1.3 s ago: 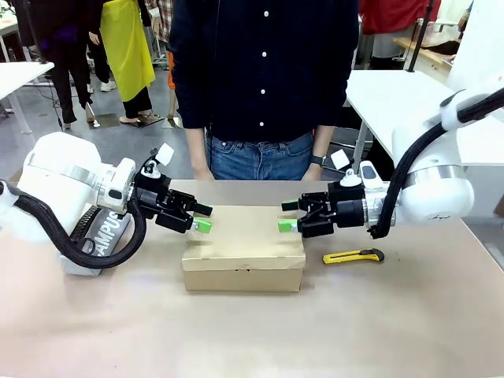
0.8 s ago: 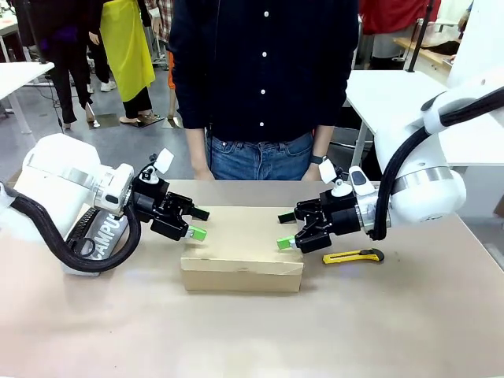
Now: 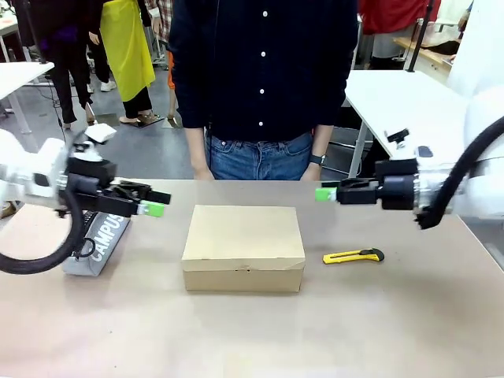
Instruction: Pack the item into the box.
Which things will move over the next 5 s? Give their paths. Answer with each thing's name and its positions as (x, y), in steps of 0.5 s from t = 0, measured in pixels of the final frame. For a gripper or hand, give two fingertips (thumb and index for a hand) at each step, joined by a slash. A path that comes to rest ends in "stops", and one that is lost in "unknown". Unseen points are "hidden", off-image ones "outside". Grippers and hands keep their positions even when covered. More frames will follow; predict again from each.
brown cardboard box: (243, 248) (243, 248) (243, 248) (243, 248) (244, 247) (247, 239) (240, 236) (248, 232) (252, 233) (252, 235) (252, 238)
hand on the left: (216, 187)/(209, 198) (215, 187)/(209, 198) (216, 179)/(210, 189) (218, 169)/(211, 177) (224, 160)/(218, 170) (245, 159)/(242, 180) (175, 202)/(184, 239) (184, 192)/(194, 216) (209, 186)/(209, 198) (213, 190)/(209, 201) (214, 188)/(210, 198)
hand on the right: (298, 187)/(304, 198) (298, 187)/(304, 198) (293, 179)/(298, 188) (286, 169)/(291, 176) (285, 169)/(290, 179) (306, 209)/(313, 243) (282, 183)/(279, 203) (295, 180)/(300, 208) (293, 188)/(295, 209) (288, 193)/(290, 209) (284, 190)/(288, 202)
robot's left gripper: (168, 213)/(174, 199) (98, 197)/(104, 196) (79, 197)/(87, 199) stops
robot's right gripper: (319, 188)/(313, 194) (398, 172)/(393, 159) (425, 180)/(423, 164) stops

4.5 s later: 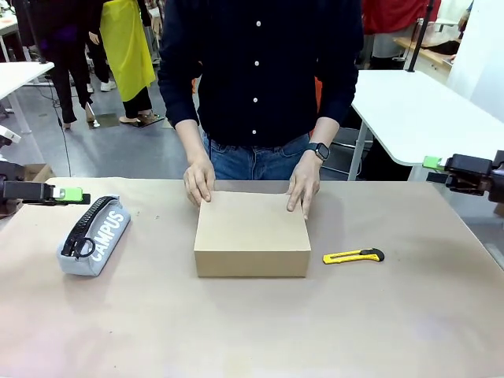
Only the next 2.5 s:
hand on the left: (213, 190)/(209, 201) (214, 188)/(210, 198) (219, 150)/(212, 154) (201, 181)/(195, 189) (189, 185)/(183, 196) (185, 188)/(179, 199)
hand on the right: (288, 193)/(290, 209) (284, 190)/(288, 202) (276, 161)/(280, 166) (272, 183)/(277, 191) (277, 186)/(282, 197) (283, 187)/(288, 198)

